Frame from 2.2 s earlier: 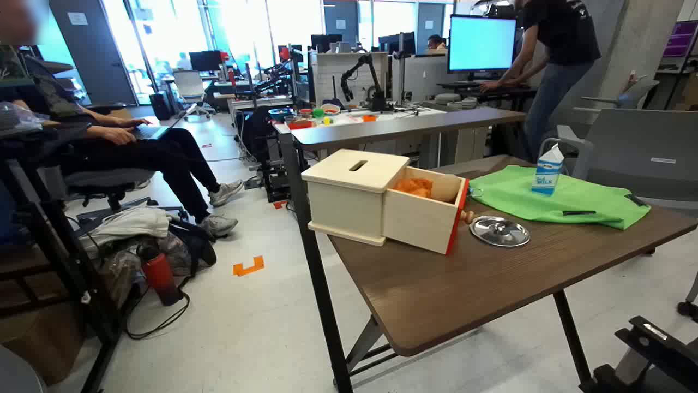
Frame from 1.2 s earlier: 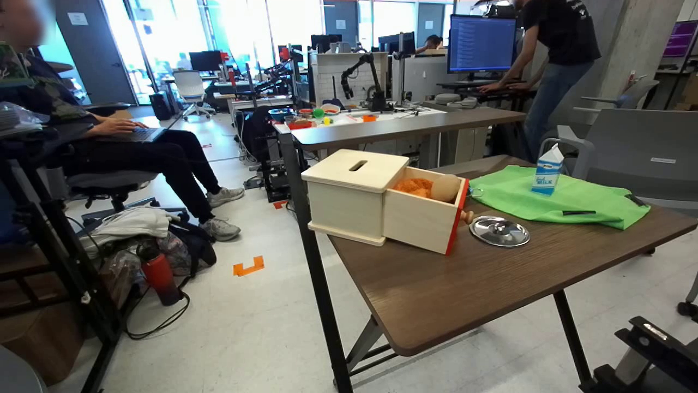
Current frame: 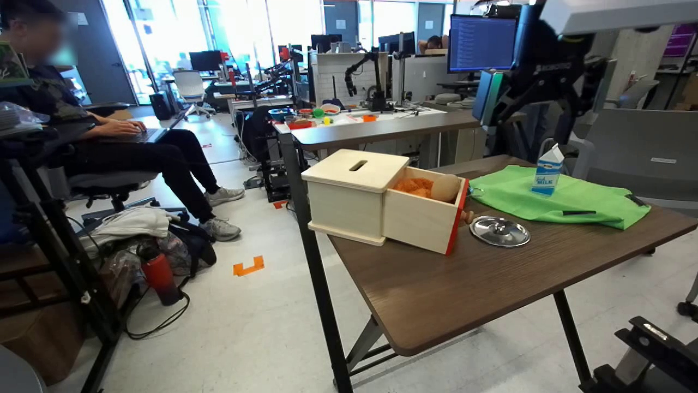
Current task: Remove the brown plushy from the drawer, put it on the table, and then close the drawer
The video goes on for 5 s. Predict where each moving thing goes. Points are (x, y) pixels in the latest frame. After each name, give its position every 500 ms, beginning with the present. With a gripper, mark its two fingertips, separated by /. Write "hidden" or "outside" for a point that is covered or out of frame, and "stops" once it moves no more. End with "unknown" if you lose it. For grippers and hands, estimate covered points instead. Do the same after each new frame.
brown potato-shaped plushy: (445, 189) (445, 189) (445, 189) (444, 189) (440, 188) (437, 185) (443, 176) (480, 163) (576, 182) (630, 215) (610, 219)
gripper: (557, 142)/(495, 150) (486, 160)/(432, 164) (458, 174)/(406, 175) (460, 178)/(409, 179) (453, 184)/(424, 185) (438, 188)/(432, 188) (432, 173)/(428, 173) (474, 157)/(470, 157) (569, 184)/(564, 185) (640, 218)/(634, 220) (609, 222)/(604, 224)

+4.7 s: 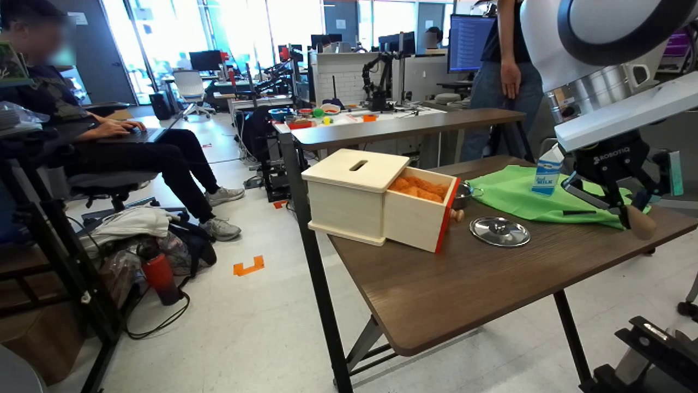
brown potato-shaped plushy: (639, 223) (595, 218) (582, 220) (571, 223) (562, 225) stops
wooden drawer with red front: (416, 209) (416, 209) (416, 209) (416, 209) (416, 209) (416, 209) (416, 209) (416, 209) (413, 208) (405, 206) (394, 203)
gripper: (636, 224)/(631, 225) (595, 219)/(590, 220) (567, 202)/(532, 206) (556, 179)/(494, 182) (581, 182)/(518, 193) (574, 176)/(530, 196) (524, 173)/(490, 192) (489, 187)/(464, 208) (484, 199)/(463, 220) (473, 202)/(452, 222) (453, 197)/(430, 215)

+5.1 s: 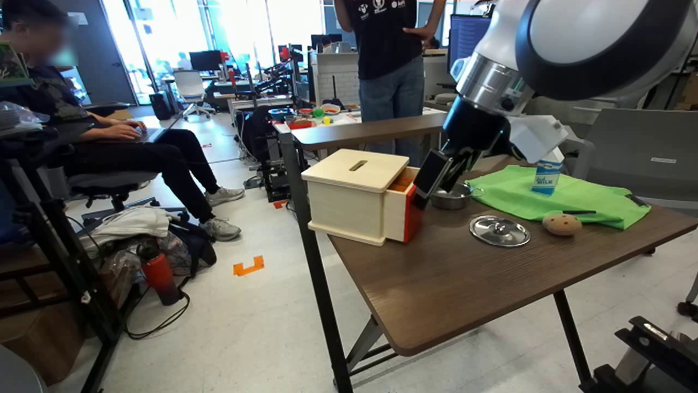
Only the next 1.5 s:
wooden drawer with red front: (383, 201) (365, 197) stops
gripper: (442, 190)/(418, 206) (422, 187)/(396, 201) (422, 195)/(395, 207) (501, 179)/(464, 183)

